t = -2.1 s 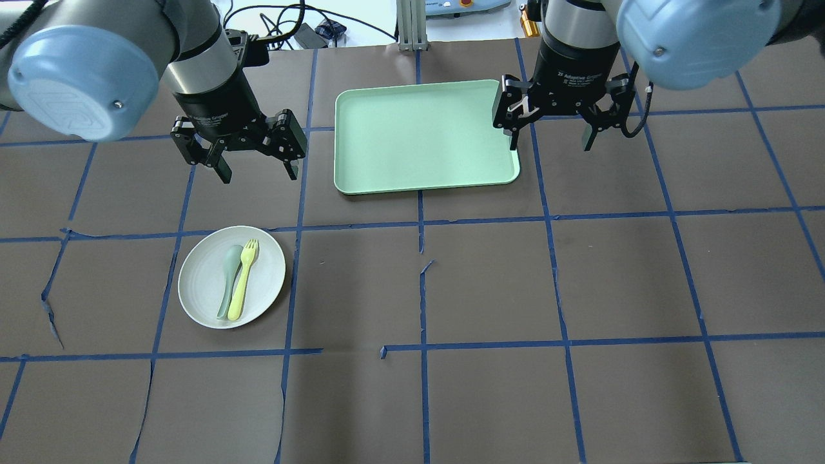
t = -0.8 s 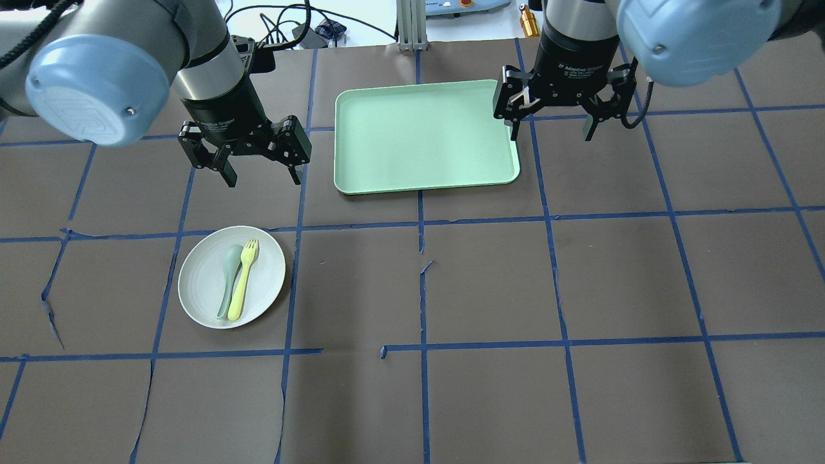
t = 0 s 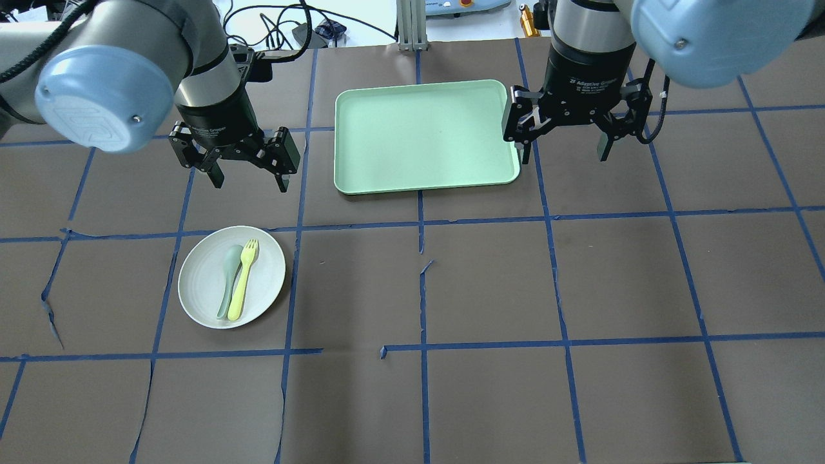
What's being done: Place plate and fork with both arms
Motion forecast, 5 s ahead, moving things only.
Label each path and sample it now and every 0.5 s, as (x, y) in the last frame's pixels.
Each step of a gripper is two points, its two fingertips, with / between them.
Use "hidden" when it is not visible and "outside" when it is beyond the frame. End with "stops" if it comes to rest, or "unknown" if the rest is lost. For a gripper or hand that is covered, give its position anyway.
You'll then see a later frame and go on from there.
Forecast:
white round plate: (232, 277) (232, 277) (232, 277) (232, 277) (232, 277) (232, 277) (232, 277) (232, 277) (229, 268) (225, 252) (224, 228)
yellow fork: (242, 278) (242, 278) (242, 278) (242, 278) (242, 278) (242, 278) (242, 278) (242, 278) (240, 270) (236, 255) (236, 232)
pale green spoon: (229, 278) (229, 278) (229, 278) (229, 278) (229, 278) (229, 278) (229, 278) (229, 278) (226, 270) (221, 256) (220, 235)
robot's left gripper: (224, 185)/(283, 188) (225, 181)/(284, 184) (226, 180)/(286, 181) (217, 177)/(281, 177) (222, 187)/(284, 188) (159, 191)/(218, 187) (123, 231)/(172, 221) (154, 269)/(190, 259) (171, 281)/(199, 274) (183, 277)/(191, 275) (172, 236)/(175, 236)
robot's right gripper: (528, 158)/(598, 156) (532, 155)/(601, 152) (546, 139)/(613, 136) (555, 129)/(619, 133) (543, 140)/(606, 144) (539, 146)/(600, 149) (537, 149)/(597, 151) (536, 158)/(596, 160) stops

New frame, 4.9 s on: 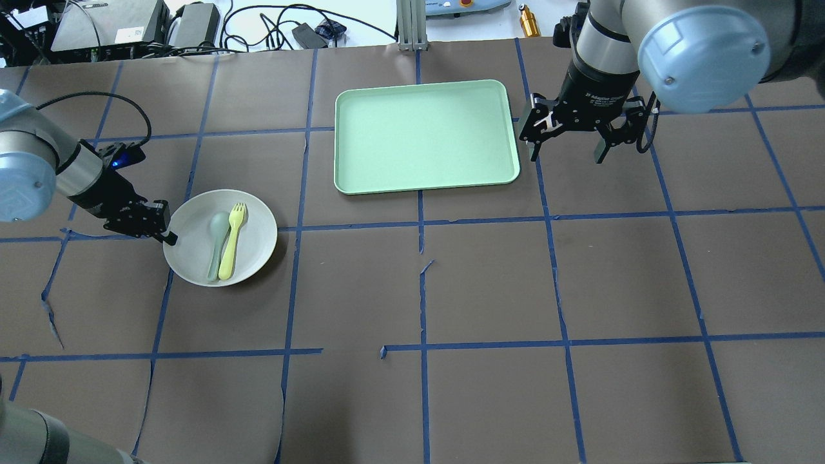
white round plate: (220, 237) (258, 150) (356, 117) (409, 127) (428, 138) stops
yellow fork: (232, 241) (270, 154) (363, 121) (415, 131) (433, 142) stops
pale green spoon: (217, 244) (253, 159) (348, 125) (402, 134) (420, 144) stops
robot's left gripper: (173, 243)/(176, 242) (206, 172)/(208, 171) (316, 132)/(318, 131) (370, 137)/(371, 137) (386, 148)/(389, 147) (367, 136)/(395, 127) (276, 125)/(315, 119) (219, 138)/(260, 136) (217, 145)/(258, 143) stops
robot's right gripper: (536, 156)/(595, 159) (535, 153)/(594, 155) (535, 154)/(594, 157) (535, 155)/(594, 157) (534, 154)/(594, 157) (528, 131)/(585, 133) (491, 106)/(541, 107) (457, 117)/(488, 116) (439, 138)/(461, 137) (431, 146)/(454, 145) (431, 141)/(454, 140)

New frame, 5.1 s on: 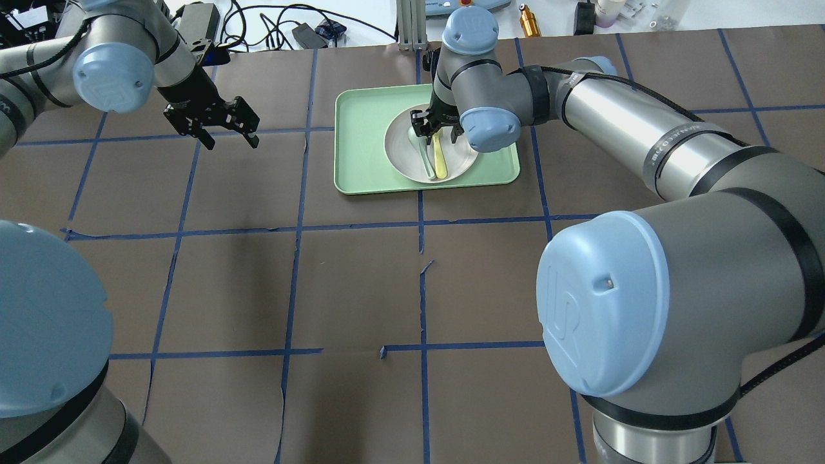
yellow fork: (437, 146) (437, 146) (437, 146) (440, 146) (441, 143) (440, 139) (456, 121) (497, 115) (499, 125) stops
robot's right gripper: (431, 140)/(454, 138) (434, 141)/(457, 139) (434, 142)/(456, 141) (434, 144)/(454, 143) (437, 144)/(447, 143) (438, 135)/(445, 135) (451, 112)/(459, 112) (495, 109)/(502, 109) (496, 122)/(502, 121) (488, 122)/(511, 122) (493, 121)/(538, 119)

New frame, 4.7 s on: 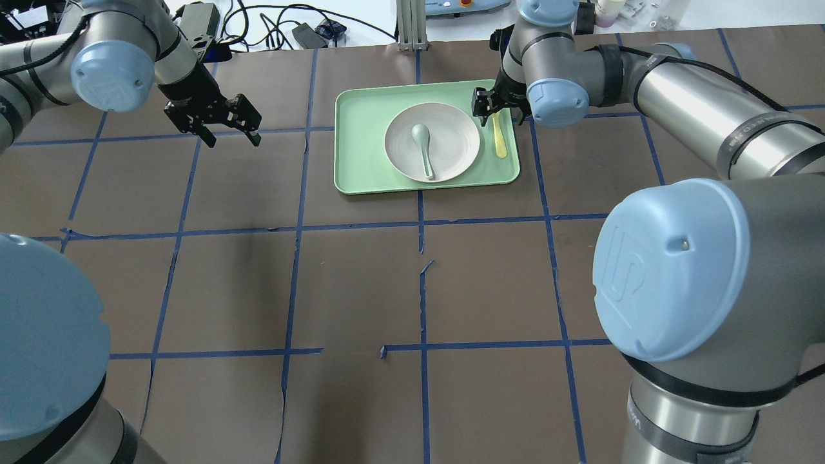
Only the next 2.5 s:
robot's left gripper: (216, 146)/(257, 144) (210, 133)/(257, 130) (233, 141)/(287, 133) (218, 151)/(277, 143) (201, 169)/(264, 163) (201, 178)/(266, 170)
robot's right gripper: (487, 122)/(519, 122) (504, 119)/(552, 117) (537, 138)/(599, 133) (532, 148)/(599, 144) stops

